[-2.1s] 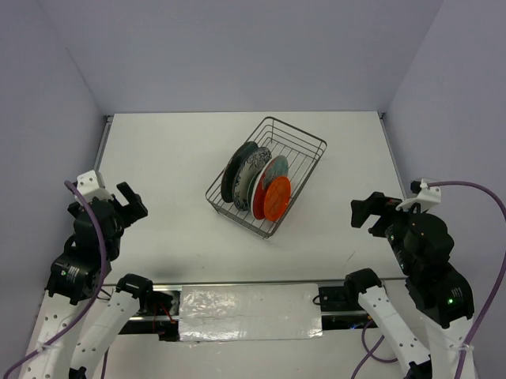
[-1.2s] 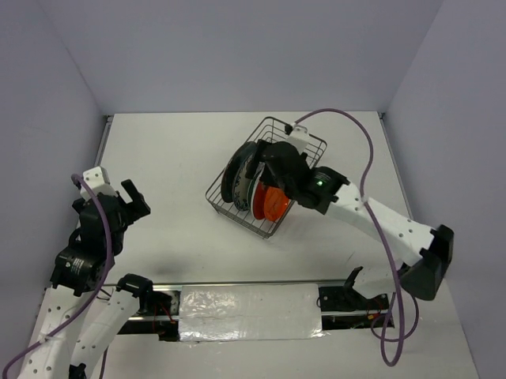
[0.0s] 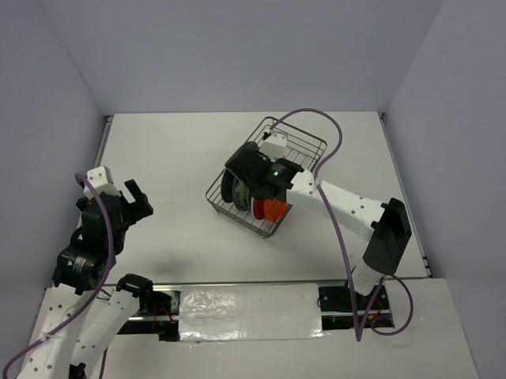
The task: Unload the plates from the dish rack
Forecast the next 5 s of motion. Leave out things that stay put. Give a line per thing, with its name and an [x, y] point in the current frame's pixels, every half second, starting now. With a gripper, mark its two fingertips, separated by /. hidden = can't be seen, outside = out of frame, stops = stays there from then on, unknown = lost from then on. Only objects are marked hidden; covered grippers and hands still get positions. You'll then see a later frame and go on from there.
red and teal flower plate: [268, 187] [259, 165] [243, 169] [220, 190] [202, 187] [188, 186] [160, 160] [164, 149] [171, 153] [171, 157] [170, 157]
robot's left gripper: [114, 205]/[144, 194] [116, 205]/[146, 194] [114, 172]/[141, 160] [172, 204]/[188, 191] [179, 201]/[180, 200] [169, 198]/[170, 197] [144, 172]/[146, 170] [154, 156]/[155, 154] [154, 160]/[159, 148] [147, 185]/[156, 163] [114, 182]/[132, 159]
robot's right gripper: [260, 175]/[263, 176] [251, 144]/[253, 144] [228, 189]/[229, 187] [210, 220]/[210, 218] [192, 226]/[192, 225] [198, 230]/[206, 201] [293, 187]/[326, 160] [281, 209]/[309, 182] [286, 209]/[314, 188] [252, 175]/[286, 170] [236, 146]/[261, 150]

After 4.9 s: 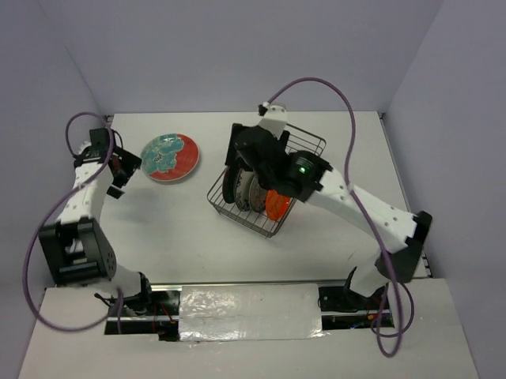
white plate with dark floral rim: [253, 178] [253, 178] [253, 179] [255, 179] [257, 171] [251, 143] [233, 147] [211, 190] [206, 184] [211, 178] [192, 189]
robot's left gripper: [122, 191]/[136, 168] [103, 200]/[129, 184] [107, 203]/[135, 188] [108, 203]/[135, 188] [108, 203]/[136, 188] [109, 203]/[136, 188] [119, 167]/[143, 154] [159, 187]/[172, 175] [145, 188]/[163, 177] [142, 187]/[162, 175] [162, 179]/[164, 177]
robot's right gripper: [233, 149]/[263, 153] [246, 155]/[262, 159] [244, 162]/[249, 163] [251, 165]/[253, 166] [251, 157]/[254, 158] [254, 121]/[257, 121] [223, 169]/[225, 167] [200, 224]/[200, 222] [198, 221]/[197, 219] [207, 211]/[207, 209] [185, 222]/[185, 220]

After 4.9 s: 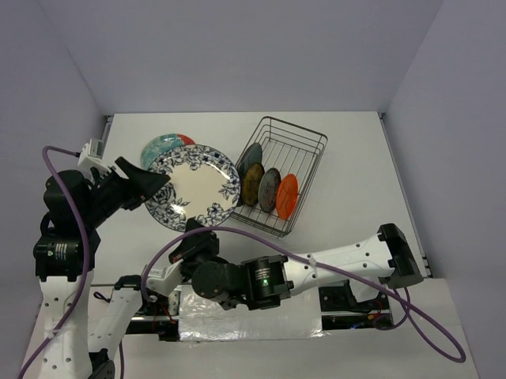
white plate with dark floral rim: [192, 188] [187, 188] [166, 160] [167, 152] [168, 156] stops
robot's left gripper: [157, 182]/[169, 175] [160, 181]/[161, 180] [140, 158]/[141, 156] [142, 151]/[142, 149] [145, 157]/[145, 156] [142, 168]/[150, 153] [139, 172]/[154, 153] [117, 159]/[135, 139] [111, 201]/[139, 187] [118, 202]/[147, 191] [122, 202]/[150, 191]
robot's right gripper: [188, 222]/[188, 219] [187, 226]/[192, 199] [278, 189]/[311, 160] [275, 209]/[303, 181] [273, 215]/[300, 186] [272, 216]/[299, 188] [257, 221]/[285, 195] [237, 192]/[269, 182] [217, 151]/[244, 156] [217, 159]/[243, 161] [228, 126]/[257, 134]

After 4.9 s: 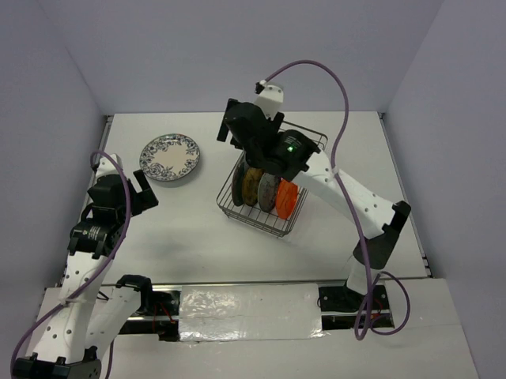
large dark teal plate: [247, 174] [247, 174] [247, 174] [246, 174] [243, 168] [224, 136] [236, 162] [212, 188] [217, 183] [209, 188] [201, 193]
robot's left gripper: [122, 202]/[150, 191] [124, 202]/[152, 192] [124, 202]/[153, 192] [125, 201]/[153, 192] [124, 202]/[153, 192] [120, 202]/[149, 191] [110, 167]/[126, 152] [175, 190]/[190, 176] [152, 187]/[173, 176] [160, 192]/[178, 183] [171, 189]/[172, 188]
robot's right gripper: [226, 127]/[255, 134] [228, 160]/[248, 164] [234, 170]/[240, 171] [236, 171]/[237, 172] [235, 167]/[237, 167] [222, 137]/[224, 137] [236, 186]/[237, 184] [215, 219]/[214, 218] [219, 211]/[219, 209] [210, 218]/[210, 216] [204, 225]/[210, 201]

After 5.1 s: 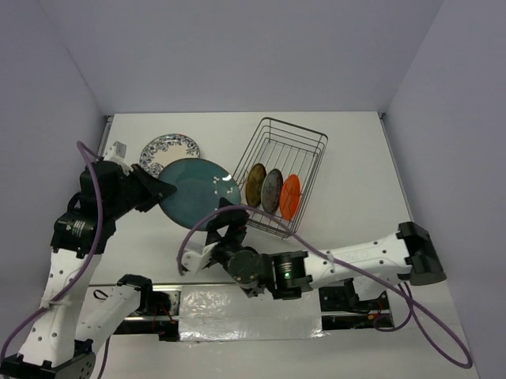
large dark teal plate: [199, 194] [162, 160] [167, 154] stops
small orange plate: [289, 197] [289, 197] [289, 197] [289, 197] [289, 197] [289, 197] [289, 197] [288, 186] [286, 169] [257, 183] [207, 197]
robot's left gripper: [170, 187]/[172, 186] [139, 161]/[141, 159] [146, 156]/[147, 155] [144, 172]/[153, 155] [144, 174]/[157, 154] [128, 173]/[145, 153] [130, 186]/[155, 175] [134, 195]/[159, 185] [135, 194]/[161, 185] [158, 162]/[174, 150] [166, 190]/[179, 176]
robot's right gripper: [211, 224]/[221, 197] [272, 208]/[300, 182] [263, 230]/[286, 202] [256, 235]/[280, 208] [251, 223]/[278, 207] [265, 186]/[295, 186] [279, 183]/[293, 185] [282, 187]/[283, 187] [280, 171]/[281, 172] [244, 189]/[245, 188] [208, 221]/[208, 220]

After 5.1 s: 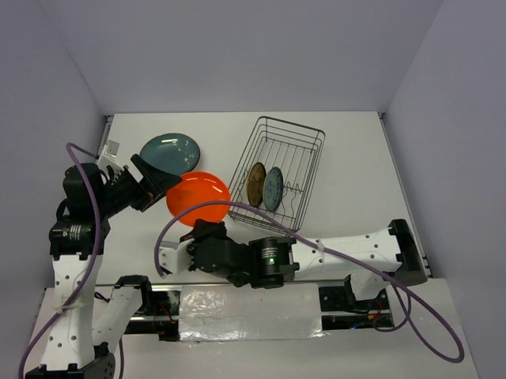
small orange plate: [198, 199] [188, 197] [181, 205] [183, 216] stops
small blue patterned plate: [273, 189] [273, 189] [273, 189] [273, 189] [273, 189] [273, 189] [273, 189] [273, 185] [263, 155] [224, 208] [202, 203]
robot's left gripper: [167, 191]/[180, 178] [165, 190]/[165, 190] [160, 205]/[160, 205] [160, 220]/[165, 213] [144, 214]/[161, 194] [120, 201]/[146, 187] [121, 202]/[148, 190] [121, 202]/[148, 191] [131, 176]/[154, 162] [168, 190]/[180, 175] [177, 202]/[179, 200]
robot's right gripper: [197, 222]/[197, 221] [188, 227]/[190, 199] [246, 198]/[275, 172] [265, 186]/[295, 176] [251, 178]/[279, 178] [261, 179]/[273, 180] [266, 182]/[268, 183] [266, 179]/[267, 179] [252, 154]/[254, 154] [222, 229]/[222, 228] [189, 228]/[189, 227]

